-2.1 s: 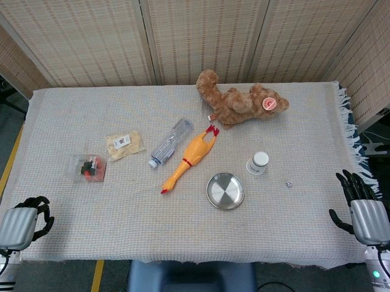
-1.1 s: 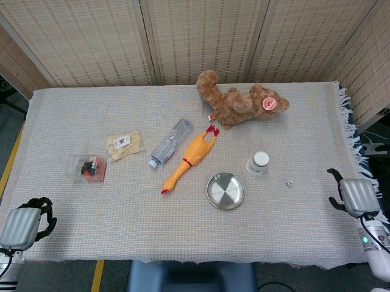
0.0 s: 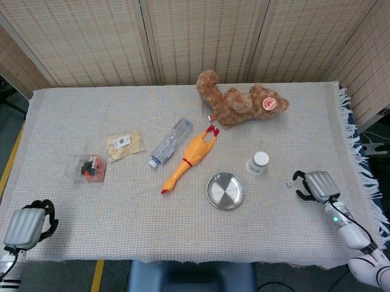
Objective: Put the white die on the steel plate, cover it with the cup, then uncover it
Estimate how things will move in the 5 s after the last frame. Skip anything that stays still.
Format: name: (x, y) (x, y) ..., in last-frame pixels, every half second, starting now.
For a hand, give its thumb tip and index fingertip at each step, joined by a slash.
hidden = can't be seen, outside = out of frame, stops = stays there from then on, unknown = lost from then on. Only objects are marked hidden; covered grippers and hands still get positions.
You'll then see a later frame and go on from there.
white die: (289, 184) (289, 185) (289, 187) (286, 190) (270, 197) (244, 196) (230, 190) (233, 194) (236, 196) stops
right robot hand: (297, 191)/(294, 179) (293, 191)/(290, 180) (291, 189)/(289, 181) (286, 192)/(286, 186) (271, 200)/(269, 193) (246, 198)/(243, 192) (232, 193)/(230, 186) (234, 194)/(229, 182) (240, 182)/(234, 164) (251, 172)/(244, 146) (256, 168)/(253, 149)

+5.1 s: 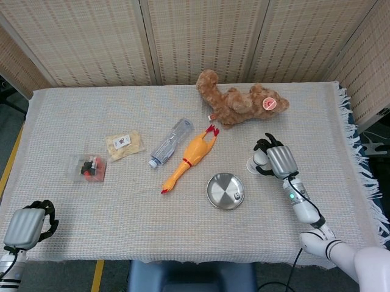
white paper cup: (258, 163) (255, 161) (234, 175) (225, 188) (226, 188) (229, 188) (232, 189) (228, 188) (225, 189) (228, 188) (228, 192)
right robot hand: (257, 167)/(254, 150) (255, 167)/(254, 151) (237, 182)/(233, 166) (228, 195)/(223, 179) (229, 194)/(224, 179) (231, 194)/(226, 178) (234, 194)/(229, 178) (228, 193)/(223, 179) (222, 197)/(217, 185) (223, 195)/(221, 184) (222, 198)/(221, 188)

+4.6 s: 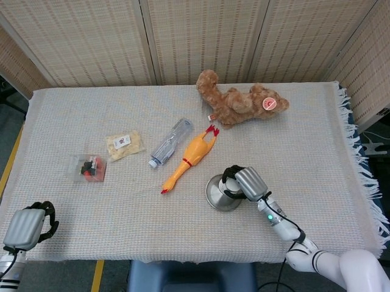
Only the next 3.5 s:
white paper cup: (230, 186) (228, 194) (229, 193) (230, 190) (229, 189) (260, 176) (276, 177) (277, 178)
right robot hand: (225, 192)/(224, 181) (221, 201)/(219, 191) (221, 199)/(220, 190) (222, 196)/(222, 188) (222, 194)/(222, 185) (252, 180)/(253, 171) (270, 179)/(269, 161) (274, 183)/(270, 155)

